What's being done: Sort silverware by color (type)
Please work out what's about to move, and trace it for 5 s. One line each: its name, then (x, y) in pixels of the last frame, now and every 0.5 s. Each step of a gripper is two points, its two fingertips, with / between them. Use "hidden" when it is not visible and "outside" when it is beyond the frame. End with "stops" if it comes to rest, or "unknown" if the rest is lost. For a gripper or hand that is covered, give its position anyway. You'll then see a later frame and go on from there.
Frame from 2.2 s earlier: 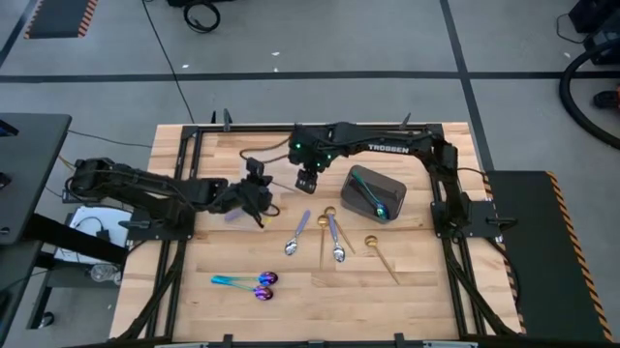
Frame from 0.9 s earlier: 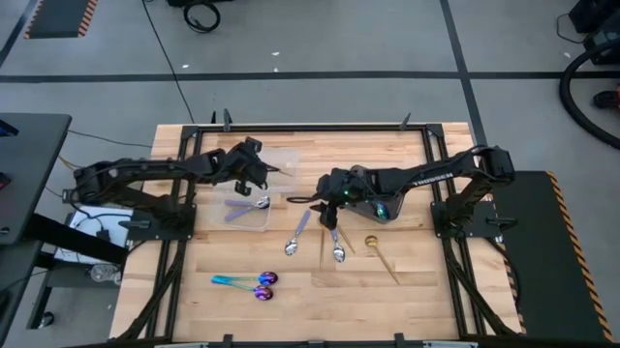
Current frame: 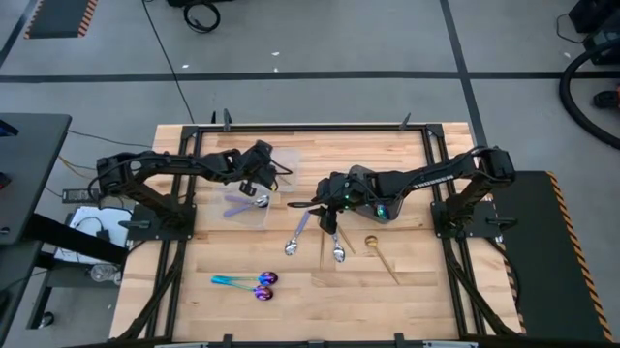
iridescent spoon: (248, 278) (248, 278) (248, 278) (248, 278) (248, 278) (248, 278) (248, 278) (248, 278) (248, 278) (248, 276) (253, 266)
robot's left gripper: (269, 163)/(268, 168) (274, 158)/(272, 165) (282, 186)/(283, 195) (269, 229)/(268, 237) (252, 265)/(250, 274) (251, 272)/(250, 280) (248, 275)/(249, 284) (250, 276)/(250, 285) (250, 275)/(250, 282) (248, 276)/(248, 278) (248, 264)/(248, 265)
robot's right gripper: (309, 212)/(312, 202) (311, 215)/(314, 205) (315, 224)/(318, 212) (321, 237)/(325, 226) (319, 234)/(324, 223) (315, 230)/(320, 219) (314, 226)/(318, 215) (312, 227)/(317, 216) (307, 233)/(310, 222) (307, 233)/(310, 222) (314, 227)/(317, 215)

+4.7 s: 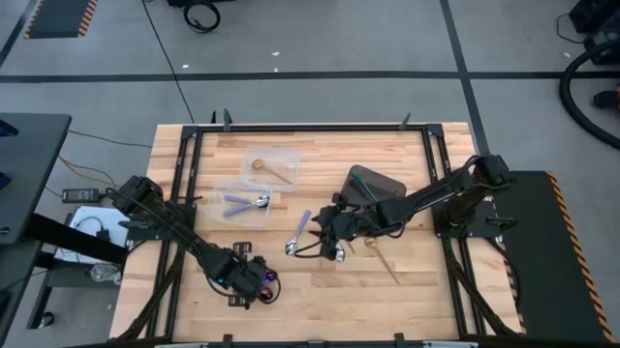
iridescent spoon: (248, 276) (257, 260) (266, 244) (282, 236) (298, 231) (309, 229) (309, 231) (308, 233) (310, 231) (314, 227) (321, 222)
robot's left gripper: (249, 275)/(249, 276) (252, 261)/(252, 262) (263, 239)/(263, 240) (280, 232)/(280, 233) (300, 225)/(301, 226) (311, 226)/(311, 227) (314, 225)/(314, 226) (311, 228)/(311, 229) (311, 232)/(310, 233) (316, 224)/(315, 224) (324, 221)/(323, 221)
robot's right gripper: (309, 232)/(312, 220) (314, 228)/(318, 216) (314, 232)/(317, 221) (314, 231)/(317, 220) (307, 231)/(309, 218) (302, 235)/(303, 221) (305, 231)/(307, 217) (326, 213)/(329, 201) (315, 208)/(319, 202) (311, 206)/(316, 202) (310, 204)/(316, 200)

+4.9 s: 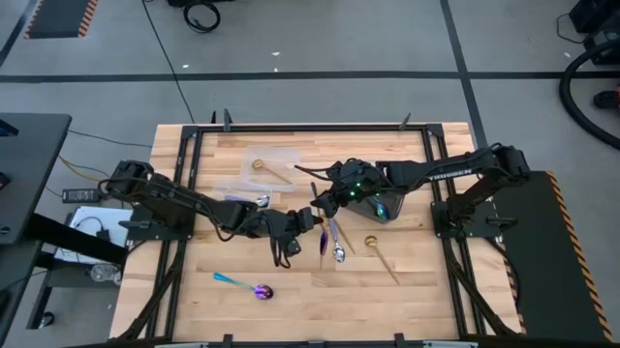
iridescent spoon: (321, 222) (324, 219) (327, 217) (344, 212) (367, 198) (374, 197) stops
robot's left gripper: (322, 221)/(322, 221) (326, 219)/(325, 219) (327, 215)/(324, 216) (325, 231)/(323, 237) (316, 252)/(314, 260) (312, 258)/(310, 267) (311, 259)/(309, 268) (314, 252)/(312, 261) (313, 251)/(311, 259) (291, 241)/(289, 249) (264, 261)/(262, 269)
robot's right gripper: (311, 204)/(316, 199) (311, 202)/(316, 198) (314, 199)/(314, 199) (330, 196)/(331, 195) (347, 177)/(347, 177) (363, 176)/(364, 176) (367, 180)/(368, 180) (364, 183)/(366, 181) (359, 186)/(365, 182) (350, 177)/(355, 171) (346, 182)/(351, 175)

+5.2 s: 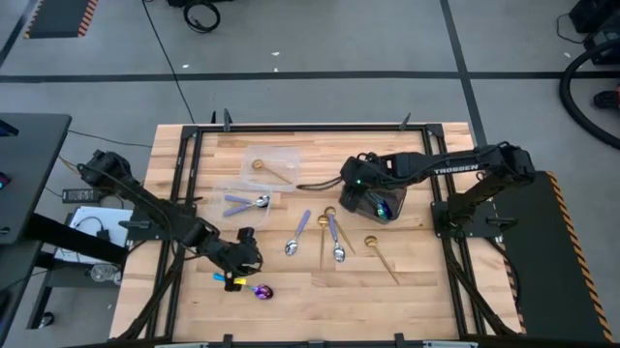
silver spoon with lavender handle: (297, 234) (297, 234) (297, 234) (297, 234) (297, 234) (297, 234) (297, 233) (296, 233) (292, 235) (290, 240) (287, 247)
robot's left gripper: (262, 264)/(260, 272) (255, 271)/(253, 279) (257, 259)/(255, 272) (268, 255)/(267, 267) (283, 235)/(285, 246) (299, 226)/(301, 236) (296, 225)/(300, 236) (292, 233)/(293, 236) (289, 234)/(290, 237) (288, 240)/(289, 243) (288, 244)/(289, 247)
robot's right gripper: (343, 187)/(348, 180) (356, 188)/(361, 181) (326, 206)/(330, 198) (321, 217)/(324, 209) (322, 224)/(325, 217) (324, 229)/(327, 221) (326, 230)/(329, 223) (326, 233)/(329, 226) (326, 234)/(329, 226) (331, 233)/(332, 225) (336, 239)/(337, 231)

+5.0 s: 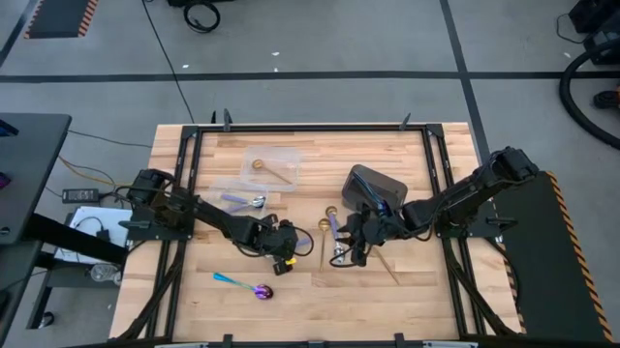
silver spoon with lavender handle: (287, 247) (287, 247) (284, 236) (267, 224) (249, 223) (279, 216) (294, 219) (310, 222) (315, 223) (319, 225) (322, 224)
robot's left gripper: (288, 244)/(289, 247) (289, 244)/(290, 246) (289, 237)/(290, 240) (268, 222)/(268, 225) (250, 220)/(249, 223) (280, 213)/(280, 216) (300, 210)/(300, 214) (324, 221)/(324, 225) (315, 220)/(315, 224) (320, 221)/(320, 225) (321, 220)/(321, 224)
robot's right gripper: (336, 239)/(337, 231) (336, 241)/(337, 233) (336, 236)/(337, 227) (336, 235)/(337, 226) (335, 239)/(336, 230) (319, 232)/(319, 222) (314, 228)/(315, 207) (314, 230)/(314, 209) (314, 230)/(314, 213) (313, 229)/(312, 214) (313, 227)/(313, 219)

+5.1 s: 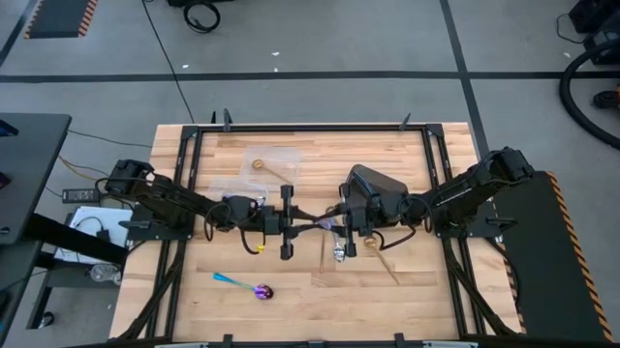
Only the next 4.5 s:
silver spoon with lavender handle: (323, 223) (323, 219) (322, 218) (324, 219) (326, 222) (328, 226) (328, 227) (326, 227) (318, 232) (300, 241)
robot's left gripper: (322, 220)/(322, 224) (322, 213)/(322, 221) (306, 213)/(307, 224) (311, 216)/(309, 226) (322, 211)/(317, 219) (324, 212)/(317, 215) (324, 214)/(317, 214) (322, 213)/(320, 213) (312, 219)/(310, 219) (291, 226)/(289, 227)
robot's right gripper: (313, 226)/(313, 219) (313, 222)/(313, 220) (316, 220)/(316, 219) (323, 226)/(323, 225) (324, 227)/(324, 226) (325, 233)/(325, 232) (325, 233)/(325, 232) (324, 231)/(325, 230) (323, 235)/(324, 228) (321, 232)/(321, 223)

